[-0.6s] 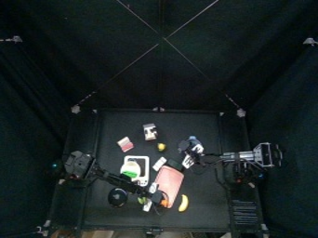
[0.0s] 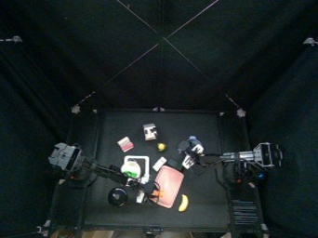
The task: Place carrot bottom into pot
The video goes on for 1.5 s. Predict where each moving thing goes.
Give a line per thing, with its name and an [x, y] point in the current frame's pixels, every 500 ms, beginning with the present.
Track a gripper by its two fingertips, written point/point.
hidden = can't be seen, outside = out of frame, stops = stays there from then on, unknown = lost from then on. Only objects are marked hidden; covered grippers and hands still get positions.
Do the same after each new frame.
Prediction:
orange carrot bottom piece: [158, 193] [142, 180] [132, 173] [135, 170]
robot's left gripper: [162, 191]/[158, 201] [145, 177]/[142, 187] [134, 169]/[132, 178] [133, 167]/[131, 177]

